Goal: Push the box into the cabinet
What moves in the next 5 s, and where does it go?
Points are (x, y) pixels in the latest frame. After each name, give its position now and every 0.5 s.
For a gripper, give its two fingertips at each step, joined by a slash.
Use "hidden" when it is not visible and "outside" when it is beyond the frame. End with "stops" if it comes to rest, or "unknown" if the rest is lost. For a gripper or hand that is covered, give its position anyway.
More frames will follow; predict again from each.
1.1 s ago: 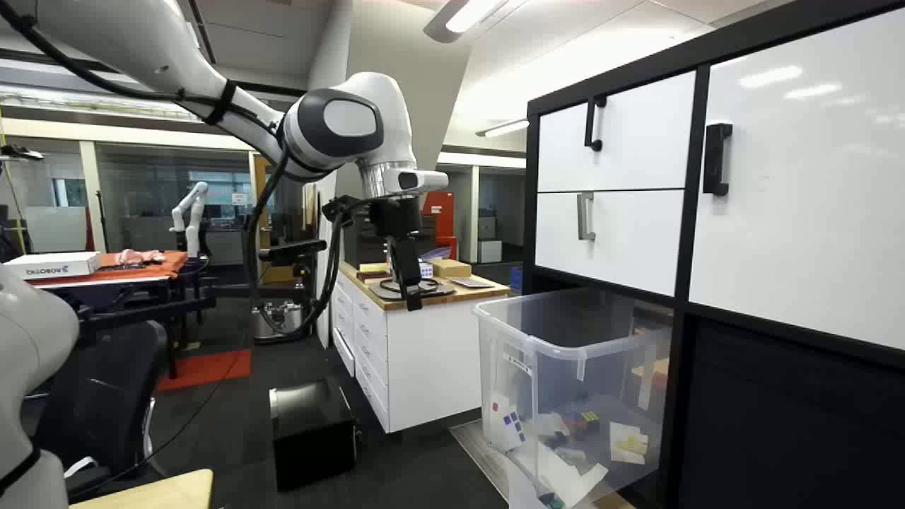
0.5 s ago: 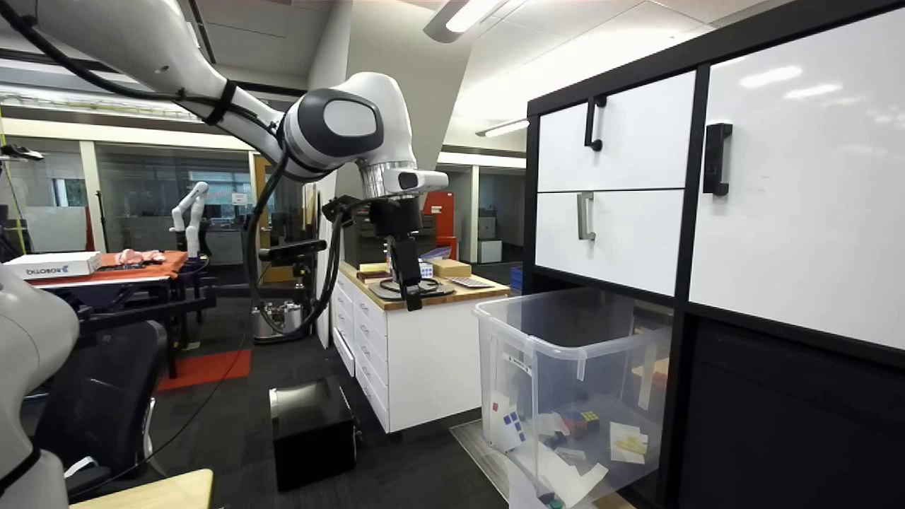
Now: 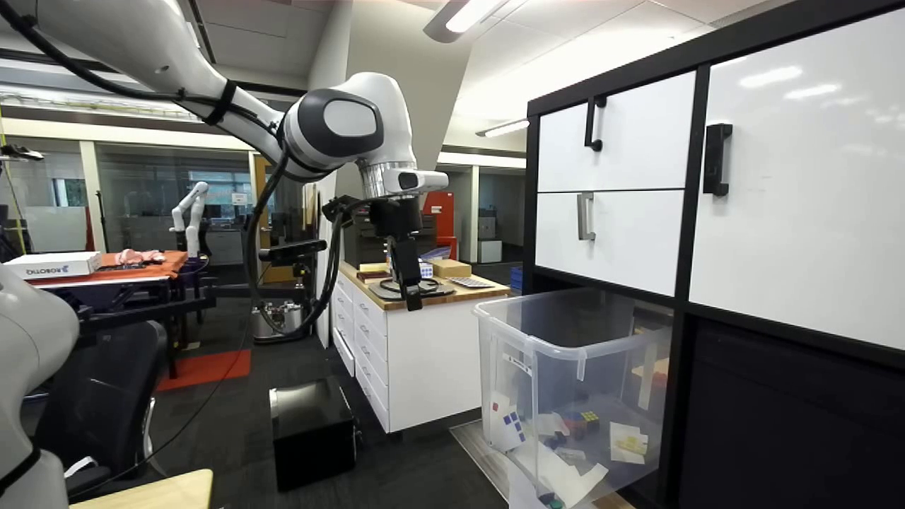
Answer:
clear plastic storage box: (574, 396) (574, 396) (574, 396) (574, 396) (574, 396) (574, 396) (574, 396) (574, 396) (578, 395) (587, 392) (596, 387)
gripper: (417, 309)/(410, 300) (417, 309)/(410, 300) (417, 309)/(410, 300) (423, 312)/(416, 302) (452, 331)/(440, 314) (486, 340)/(465, 319) (497, 343)/(472, 322) (498, 357)/(474, 337) (513, 361)/(502, 350) (524, 355)/(523, 355) (539, 351)/(538, 351)

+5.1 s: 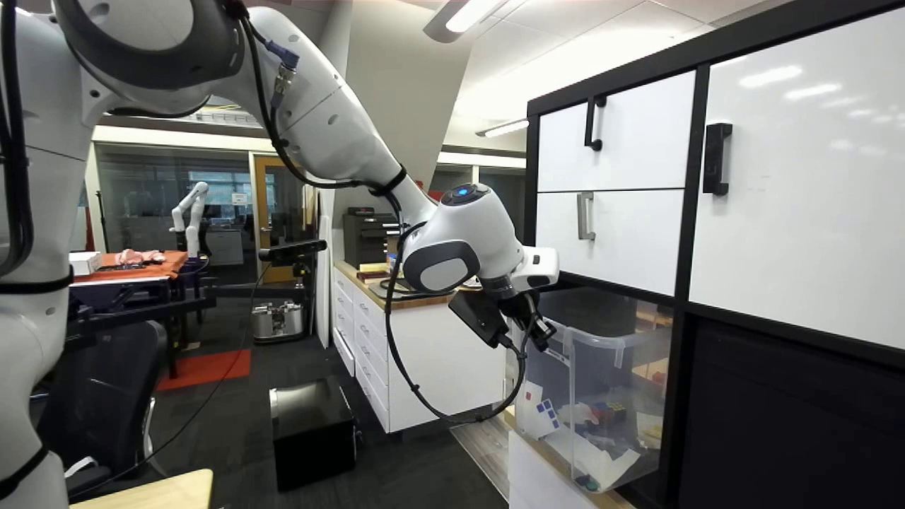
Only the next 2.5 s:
gripper: (543, 349)/(543, 349) (557, 345)/(557, 345) (564, 343)/(564, 343) (555, 362)/(541, 354) (503, 356)/(483, 343) (468, 337)/(451, 327)

